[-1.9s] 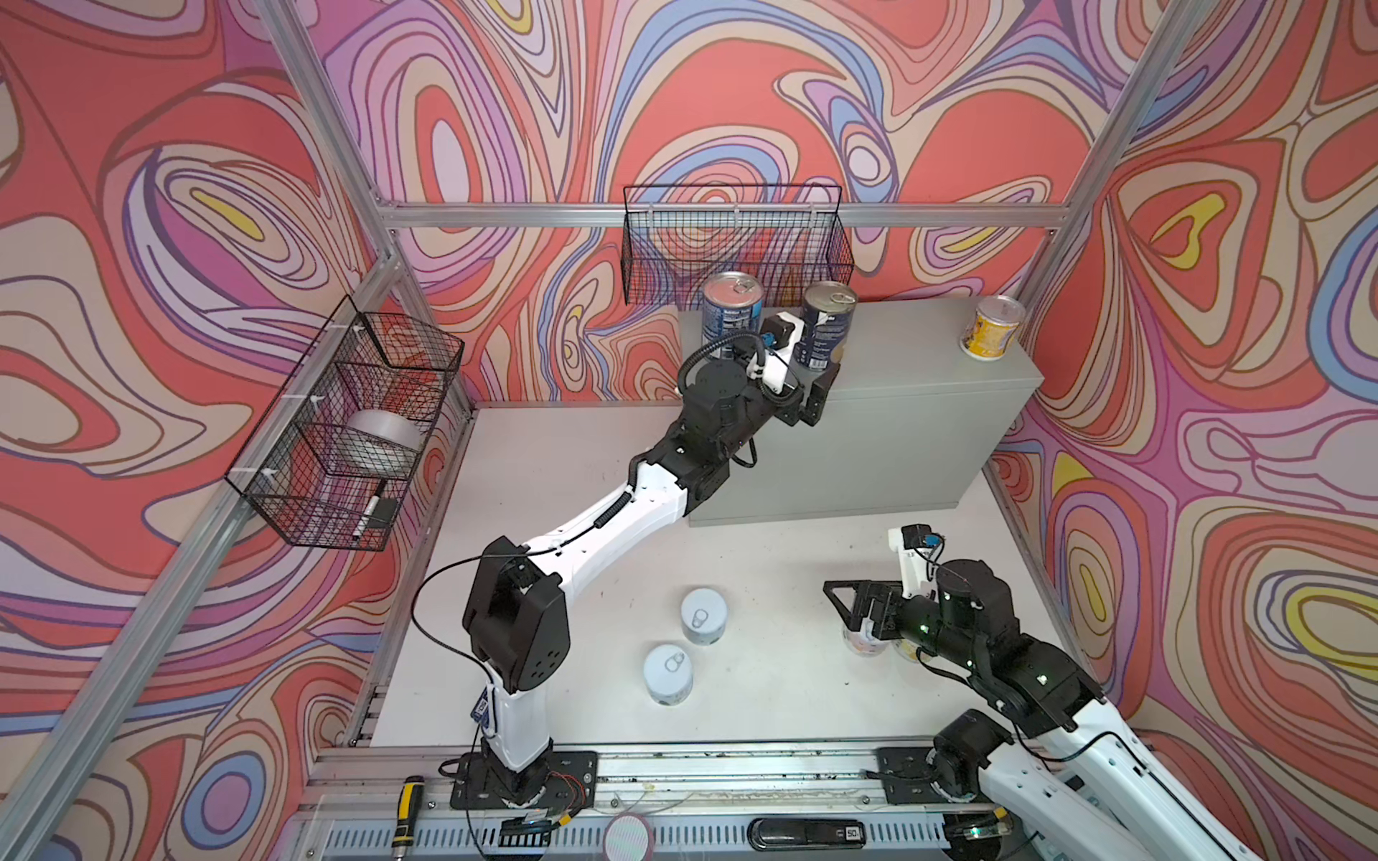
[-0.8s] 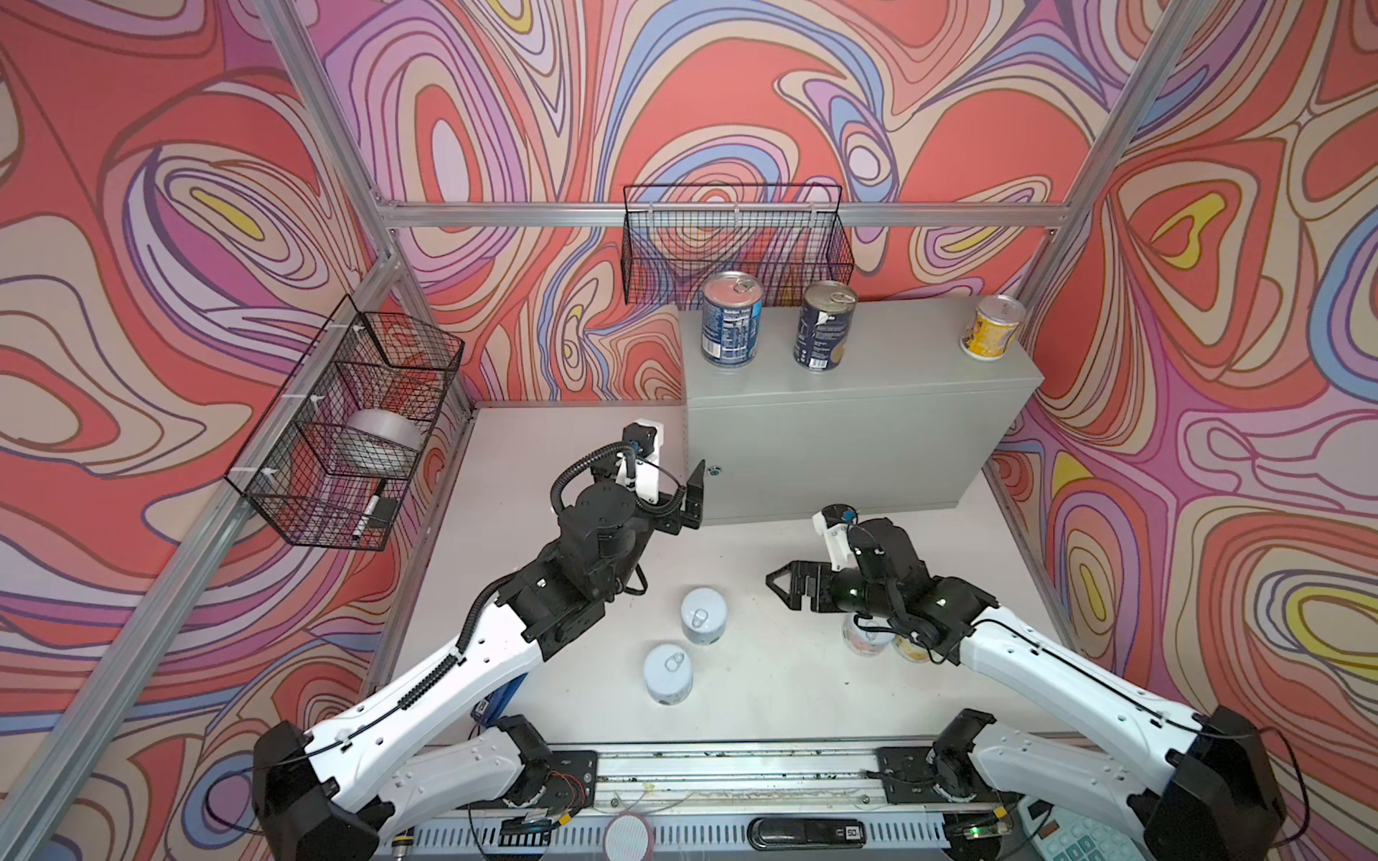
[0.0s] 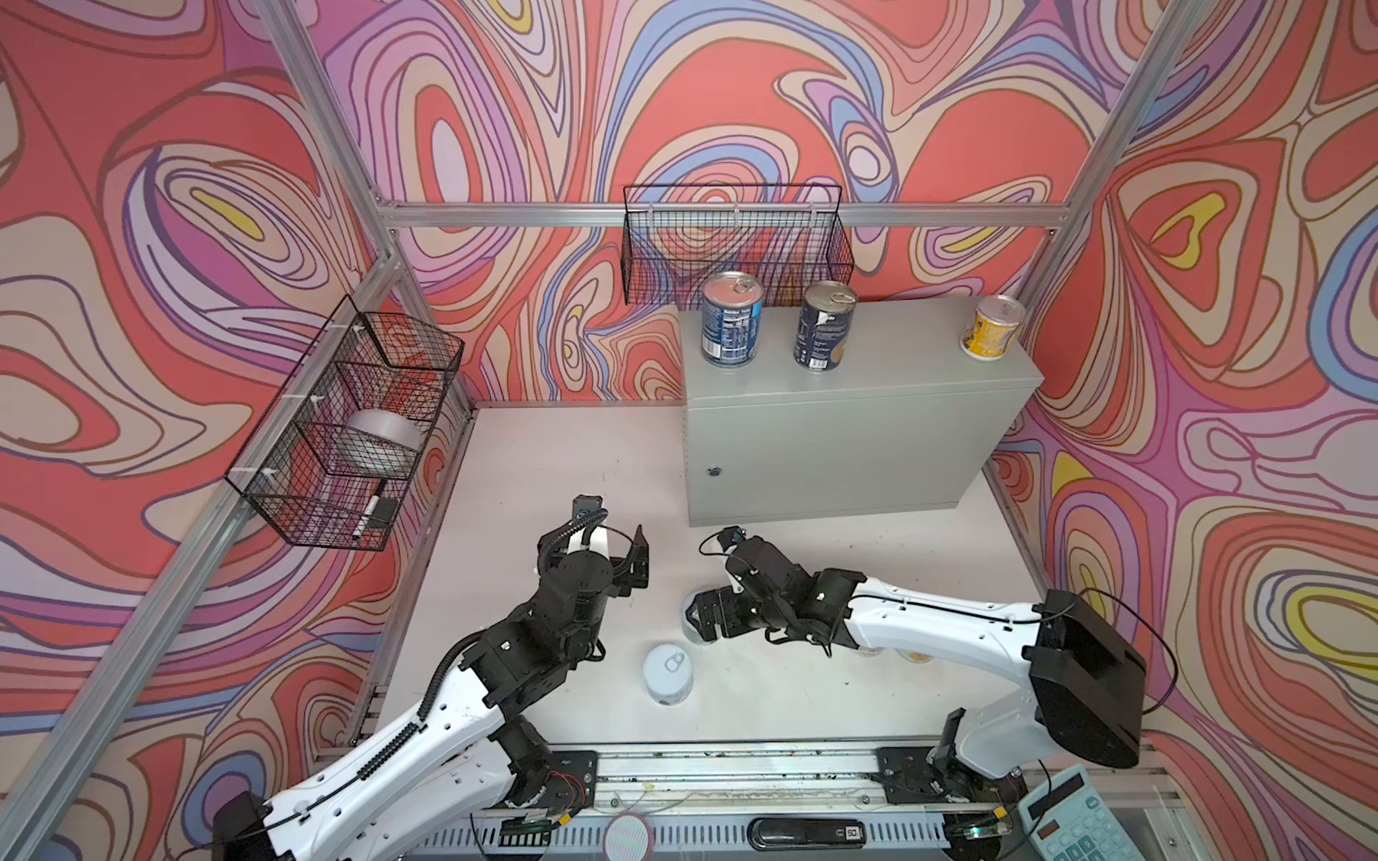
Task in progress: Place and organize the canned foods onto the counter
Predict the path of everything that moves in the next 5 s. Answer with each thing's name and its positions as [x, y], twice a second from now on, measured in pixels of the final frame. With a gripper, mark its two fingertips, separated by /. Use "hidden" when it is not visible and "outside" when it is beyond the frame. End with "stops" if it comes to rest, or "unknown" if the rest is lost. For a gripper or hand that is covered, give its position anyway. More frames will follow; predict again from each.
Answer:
robot's left gripper: [575, 522]/[639, 527] [584, 543]/[644, 557] stops

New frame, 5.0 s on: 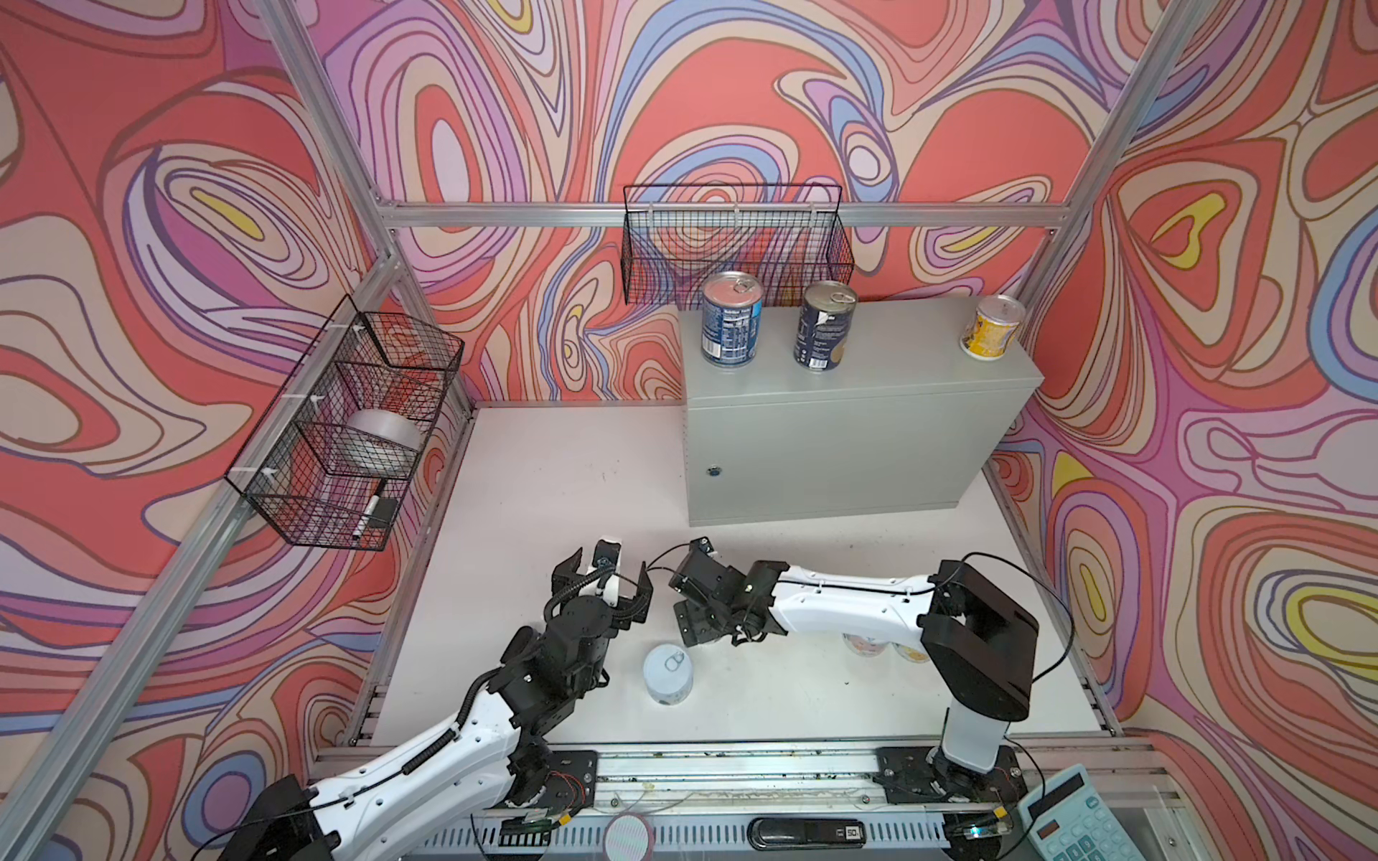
pale blue pull-tab can: [704, 616] [710, 612] [735, 588] [753, 571] [755, 562] [744, 553] [738, 555] stops
robot's left gripper: [584, 550]/[642, 564] [585, 550]/[644, 564] [598, 552]/[654, 571] [634, 562]/[681, 593] [669, 569]/[707, 605] [686, 561]/[721, 599] [708, 550]/[741, 589] [722, 538]/[754, 578] stops
robot's right gripper: [683, 623]/[730, 607] [691, 616]/[733, 604] [711, 594]/[752, 588] [728, 565]/[770, 562] [739, 562]/[780, 556] [721, 551]/[760, 544] [716, 555]/[752, 546] [717, 558]/[752, 549] [720, 560]/[755, 553] [718, 564]/[751, 556] [715, 568]/[746, 562]

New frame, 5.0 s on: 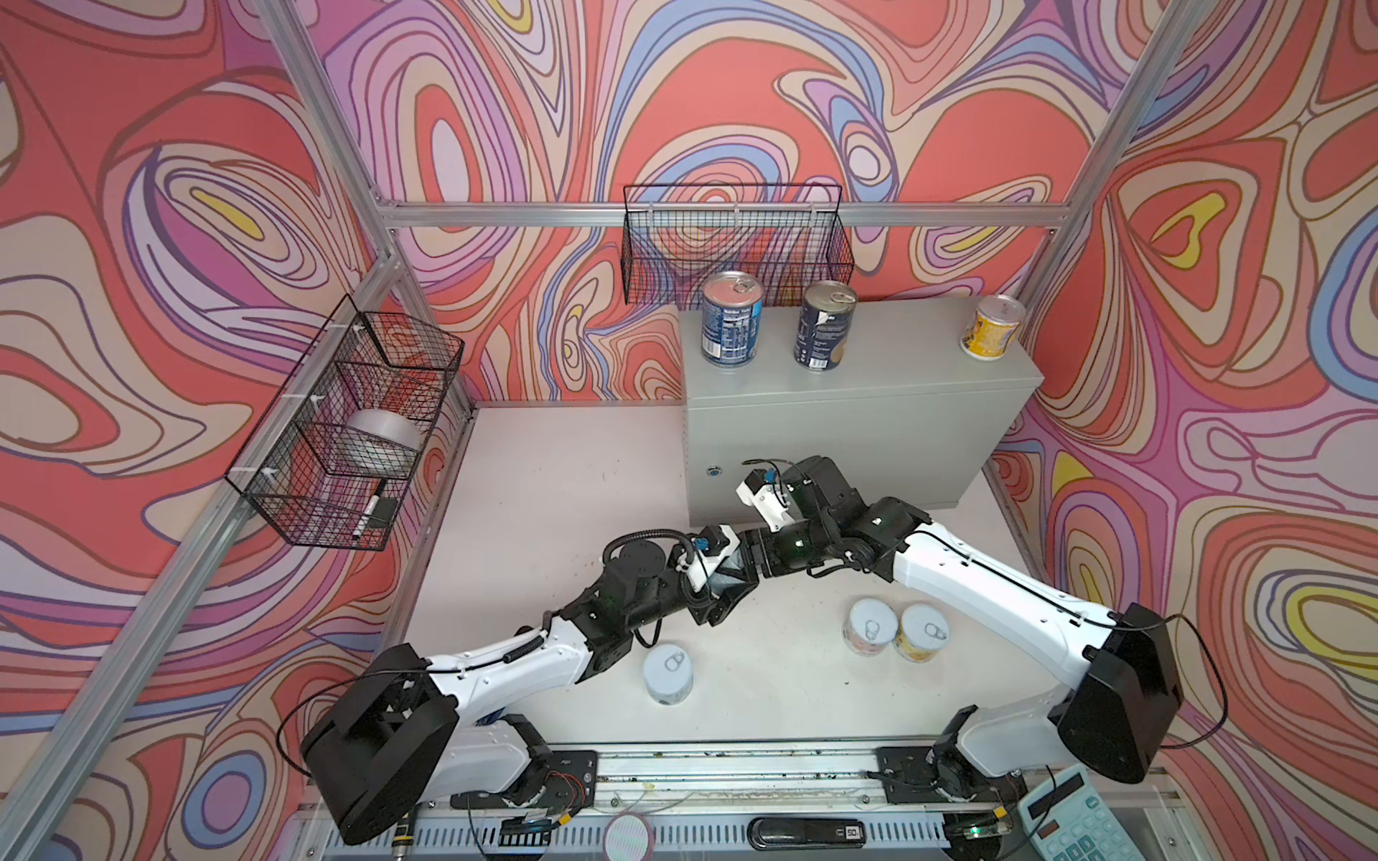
pale blue pull-tab can: [734, 560] [734, 560] [734, 560] [732, 560] [725, 560] [715, 560] [719, 532] [757, 487] [810, 440] [843, 405] [866, 384]
robot's left gripper: [731, 545]/[756, 583] [731, 545]/[755, 583] [730, 546]/[755, 584] [730, 545]/[754, 583] [717, 546]/[744, 583] [707, 545]/[736, 581] [699, 529]/[732, 560] [749, 466]/[784, 495] [808, 423]/[839, 454] [838, 388]/[869, 422] [863, 367]/[893, 402]
robot's right gripper: [715, 568]/[746, 562] [715, 568]/[744, 563] [716, 570]/[745, 564] [715, 571]/[745, 564] [708, 577]/[739, 567] [717, 579]/[752, 566] [774, 559]/[815, 542] [819, 571]/[862, 560] [842, 590]/[885, 585] stops

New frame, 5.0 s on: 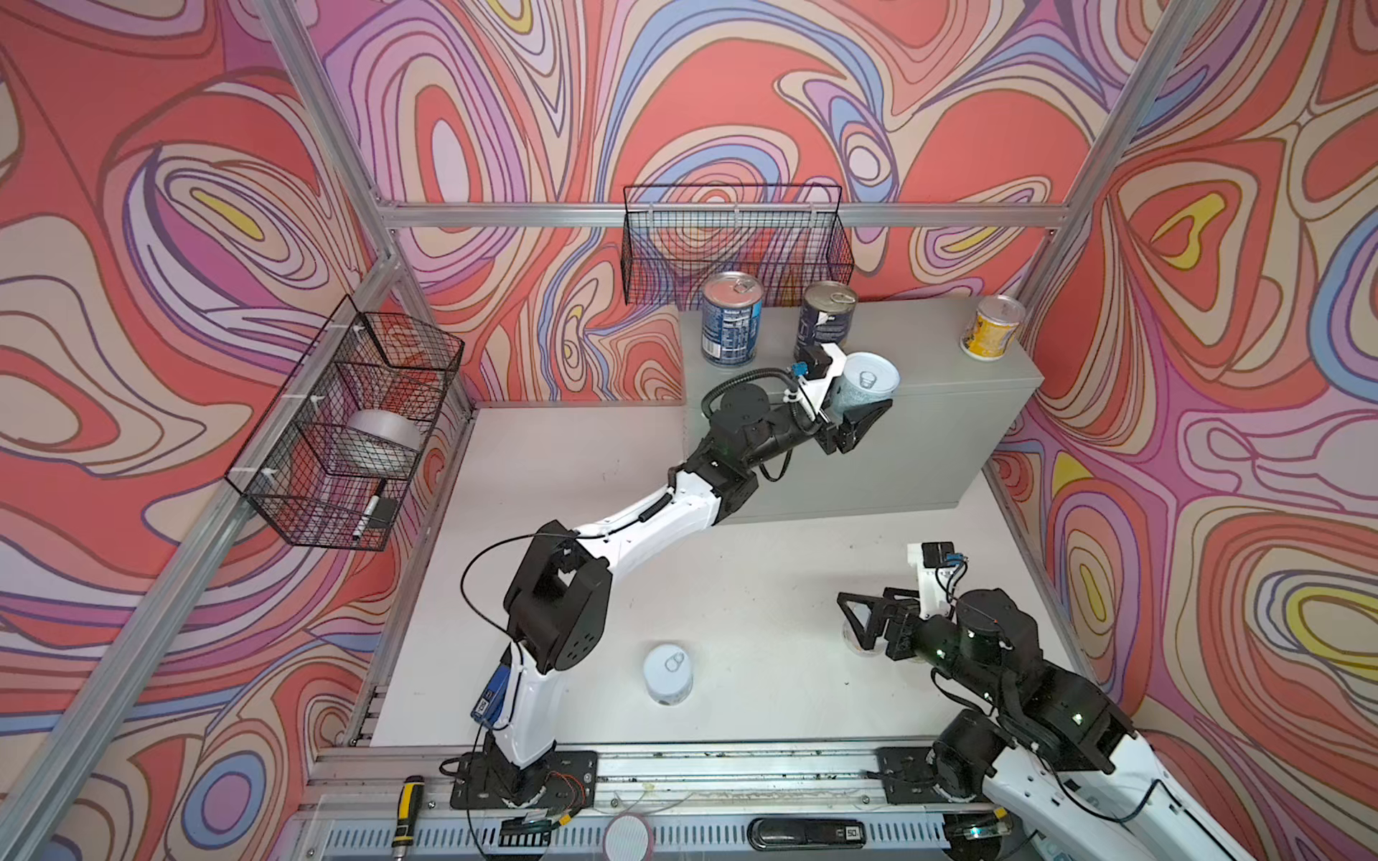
pale blue pull-tab can: [866, 385] [878, 372] [874, 364] [842, 378] [804, 355] [787, 353] stops
robot's left gripper: [861, 367]/[892, 402] [875, 354]/[905, 390] [867, 345]/[901, 379] [831, 362]/[868, 395] [785, 334]/[830, 360] [764, 332]/[810, 353] [766, 339]/[811, 359] [757, 336]/[812, 357] [754, 340]/[815, 364] [743, 346]/[804, 370] [710, 379]/[772, 399]

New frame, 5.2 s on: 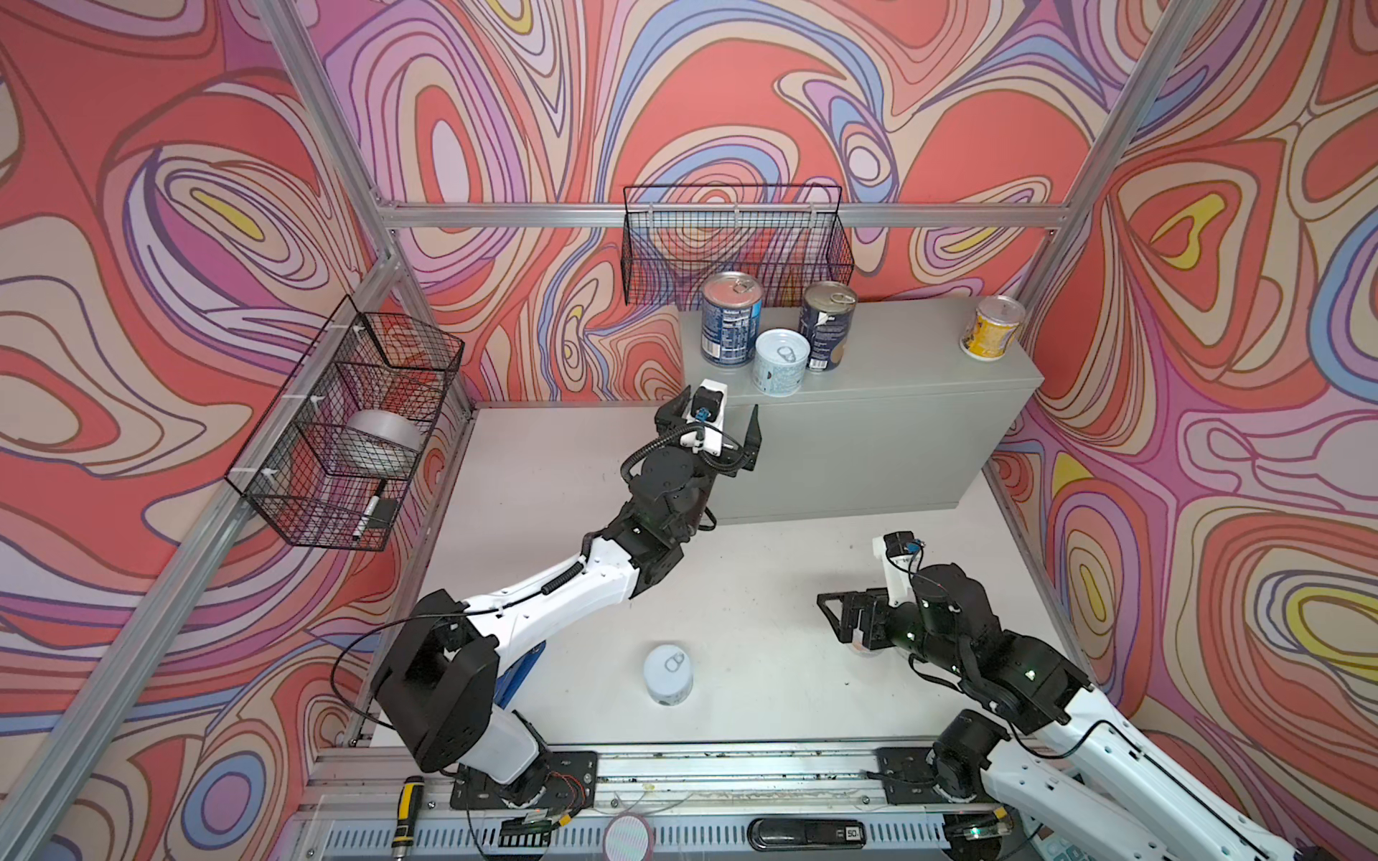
robot's left gripper: [694, 389]/[757, 408] [711, 380]/[774, 398] [721, 365]/[783, 380] [722, 364]/[785, 381] [682, 406]/[745, 427] [643, 480]/[702, 501] [640, 575]/[695, 597] [635, 628]/[688, 650] [641, 643]/[694, 665] [640, 651]/[689, 674] [637, 657]/[682, 677]
robot's right gripper: [819, 598]/[866, 594] [819, 595]/[864, 590] [821, 595]/[866, 590] [822, 596]/[867, 591] [819, 583]/[866, 577] [801, 568]/[847, 560] [789, 576]/[831, 565] [797, 577]/[836, 569] [800, 581]/[840, 575] stops

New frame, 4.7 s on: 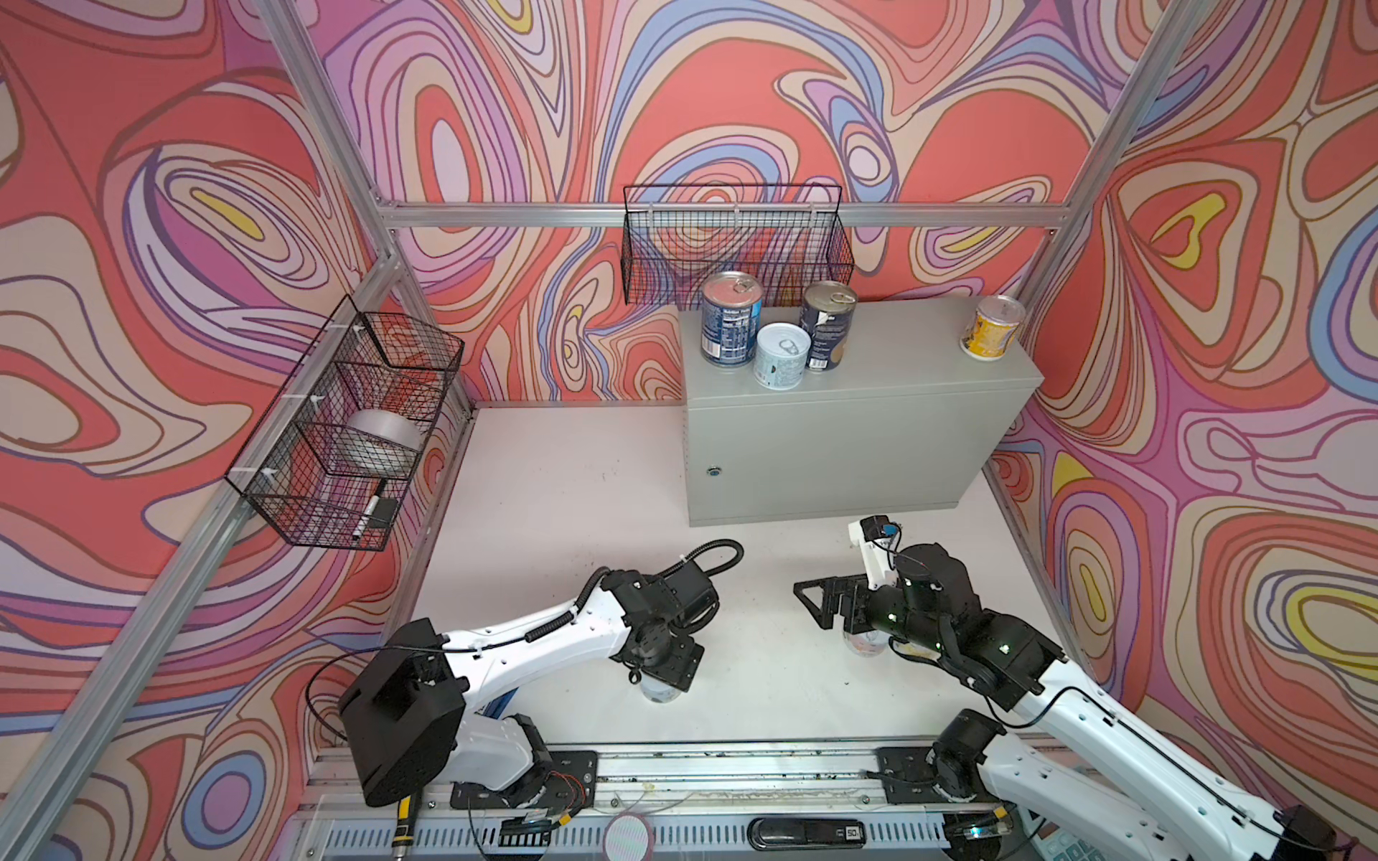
pale blue pull-tab can: [663, 672] [661, 668] [659, 665] [703, 623] [716, 574] [721, 572] [723, 576] [729, 577] [733, 578] [737, 579] [745, 582]
robot's left gripper: [638, 654]/[684, 674] [634, 660]/[677, 677] [637, 653]/[678, 670] [685, 612]/[726, 628] [695, 561]/[737, 571] [695, 560]/[736, 571] [700, 565]/[741, 575] [706, 568]/[747, 576] [714, 566]/[754, 574] stops
robot's right gripper: [796, 587]/[838, 582] [797, 589]/[840, 585] [795, 589]/[837, 582] [780, 579]/[818, 563] [759, 588]/[794, 561] [733, 604]/[769, 561] [724, 608]/[756, 558] [715, 601]/[747, 552] [711, 595]/[744, 548] [713, 589]/[740, 550] [721, 589]/[748, 552]

